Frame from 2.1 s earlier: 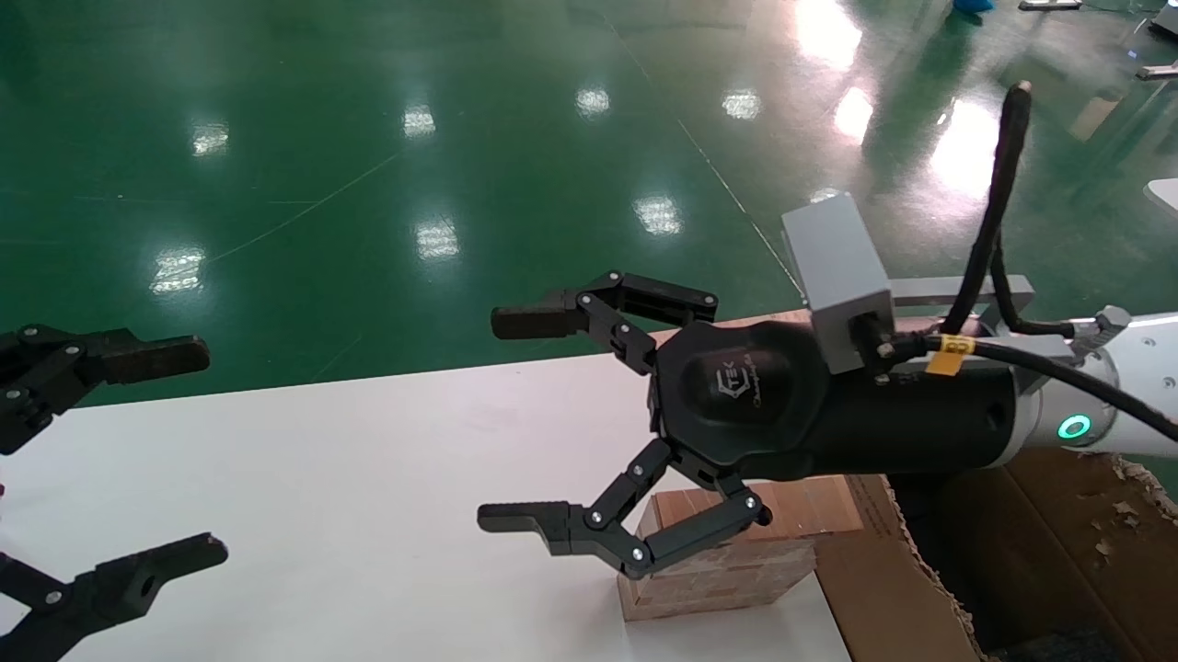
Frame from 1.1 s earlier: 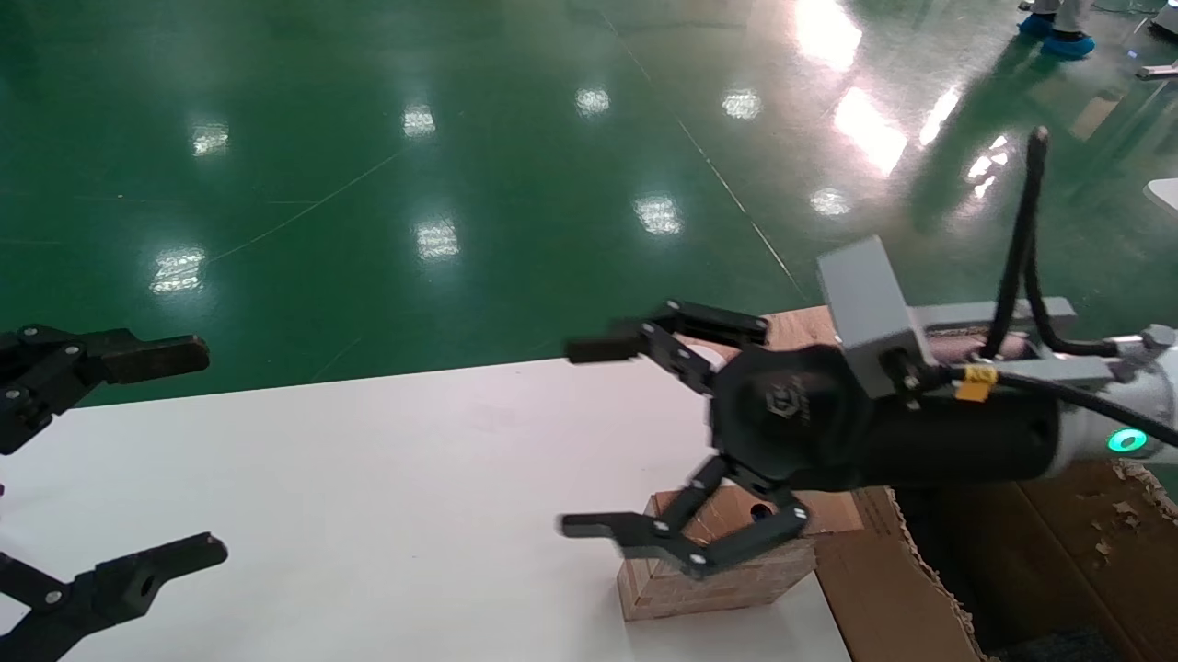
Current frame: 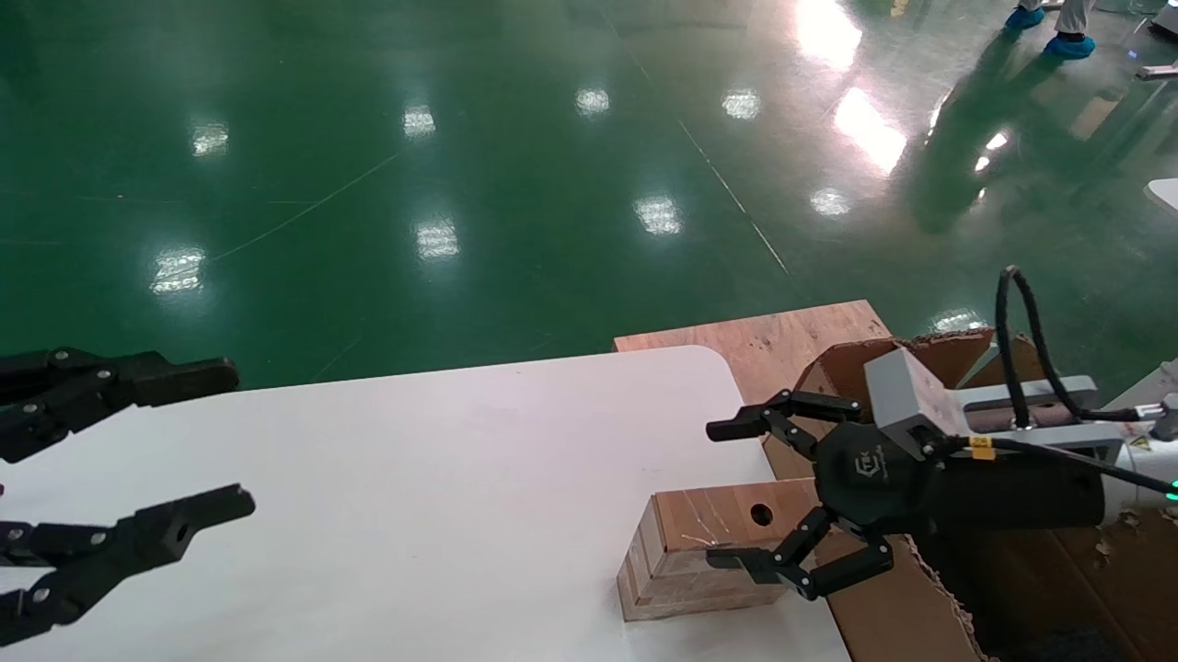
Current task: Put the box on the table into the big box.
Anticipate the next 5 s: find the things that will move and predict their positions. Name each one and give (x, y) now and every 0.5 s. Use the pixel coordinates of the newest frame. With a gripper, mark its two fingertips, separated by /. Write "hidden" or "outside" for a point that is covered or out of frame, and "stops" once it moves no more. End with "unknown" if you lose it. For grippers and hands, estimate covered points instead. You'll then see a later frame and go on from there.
robot's left gripper: (117, 506)/(109, 384) (134, 464)/(130, 414) (136, 443)/(135, 431) (136, 441)/(135, 433) (136, 441)/(135, 433) (136, 441)/(135, 433) (136, 441)/(135, 433) (135, 441)/(135, 433) (135, 441)/(135, 432) (135, 447)/(134, 426) (129, 478)/(123, 401)
robot's right gripper: (707, 551)/(704, 449) (719, 565)/(716, 466) (726, 558)/(723, 460) (718, 552)/(716, 456) (724, 554)/(723, 461) (735, 563)/(735, 474) (739, 575)/(738, 486) (742, 575)/(742, 488) (739, 572)/(739, 491) (731, 559)/(732, 504) (725, 526)/(726, 491)

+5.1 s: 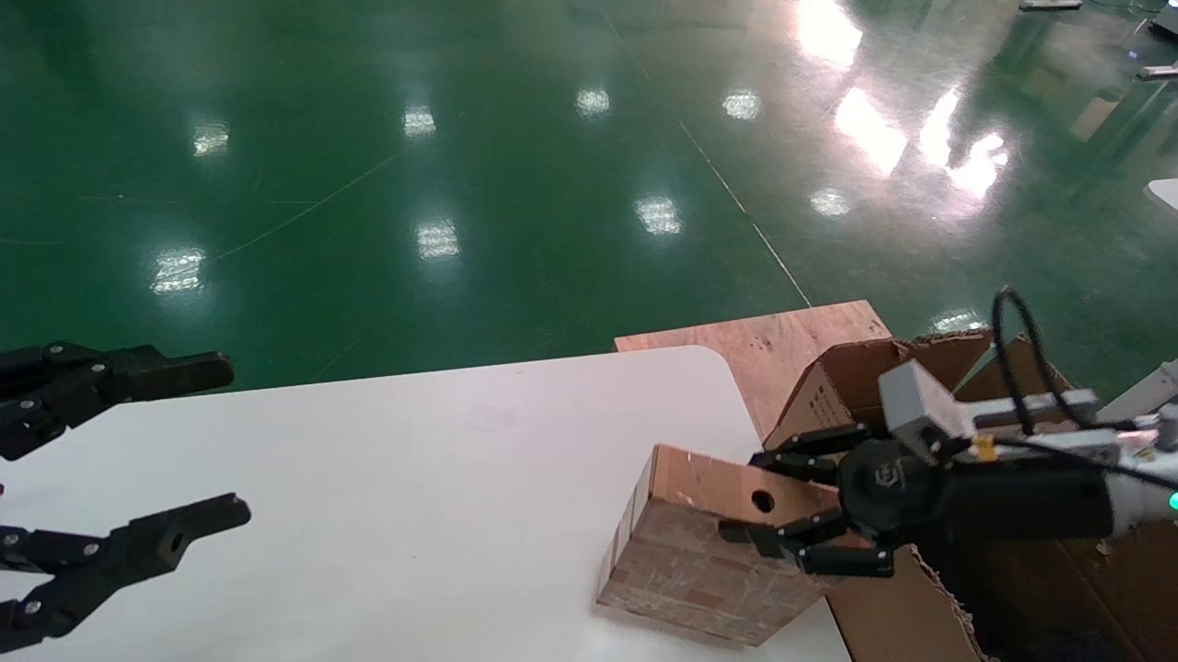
small taped cardboard box with a round hole: (723, 546) (885, 358) (1071, 308) (1091, 378) (1110, 448) (1112, 457) (1107, 458) (1096, 471) (1085, 484) stops
robot's left gripper: (126, 488)/(119, 395) (104, 525)/(96, 373) (93, 540)/(85, 366) stops
robot's right gripper: (730, 503)/(732, 468) (900, 300)/(912, 272) (1154, 278)/outside (1176, 367)/outside outside outside (1165, 417)/outside (1150, 434)/outside (1127, 457)/(1155, 453) (1116, 449)/(1143, 444) (1133, 449)/(1160, 443)

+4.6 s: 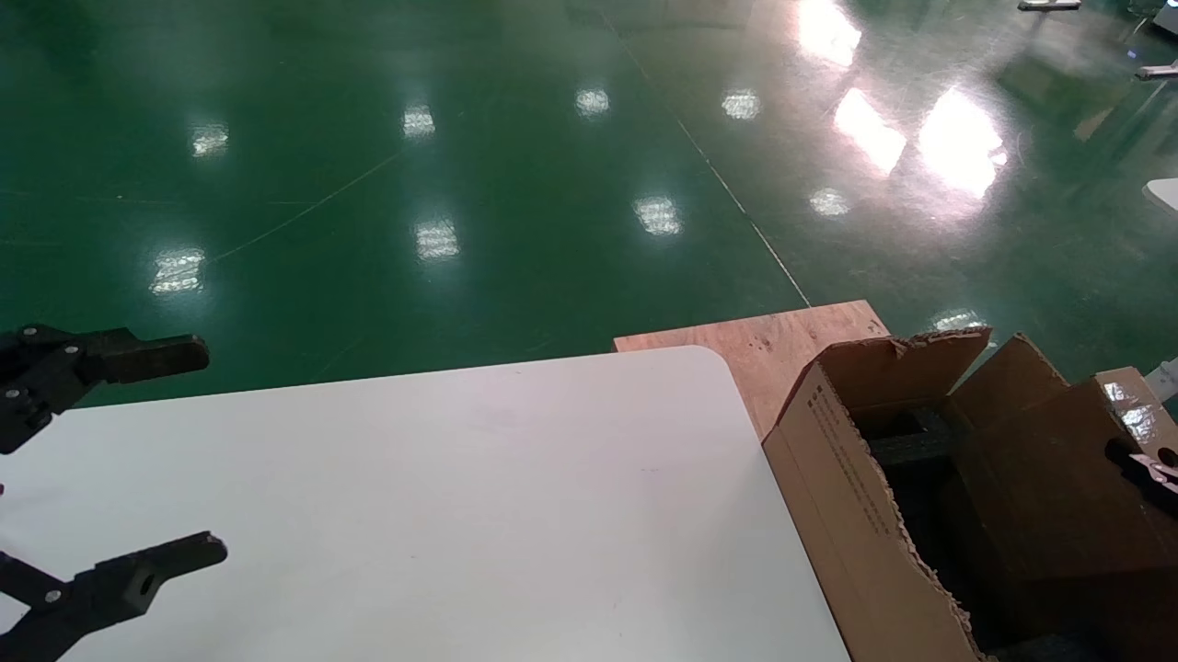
small taped cardboard box with a round hole: (1075, 480) (1078, 487) (1083, 502) (1081, 524) (1071, 530) (1066, 535) (1063, 542) (1055, 538) (1027, 555) (996, 583) (996, 583)
robot's right gripper: (1117, 445)/(1144, 440) (1135, 452)/(1162, 446) (1136, 471)/(1164, 466) (1137, 490)/(1165, 485) (1119, 491)/(1146, 487) (1106, 498)/(1132, 494) (1102, 507)/(1129, 503) (1104, 510)/(1132, 506) (1100, 513)/(1144, 506) (1057, 484)/(1117, 466) (940, 407)/(995, 363)

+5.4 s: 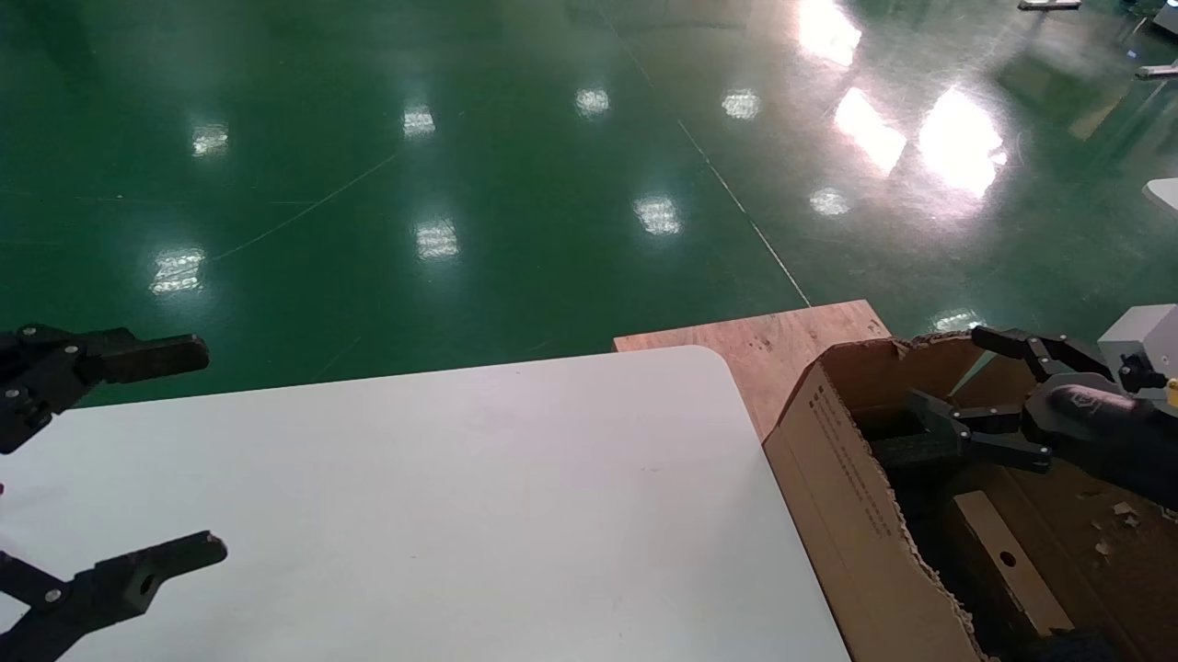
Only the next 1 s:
robot's right gripper: (906, 391)/(960, 341) (912, 366)/(964, 309) (817, 326)/(853, 244)

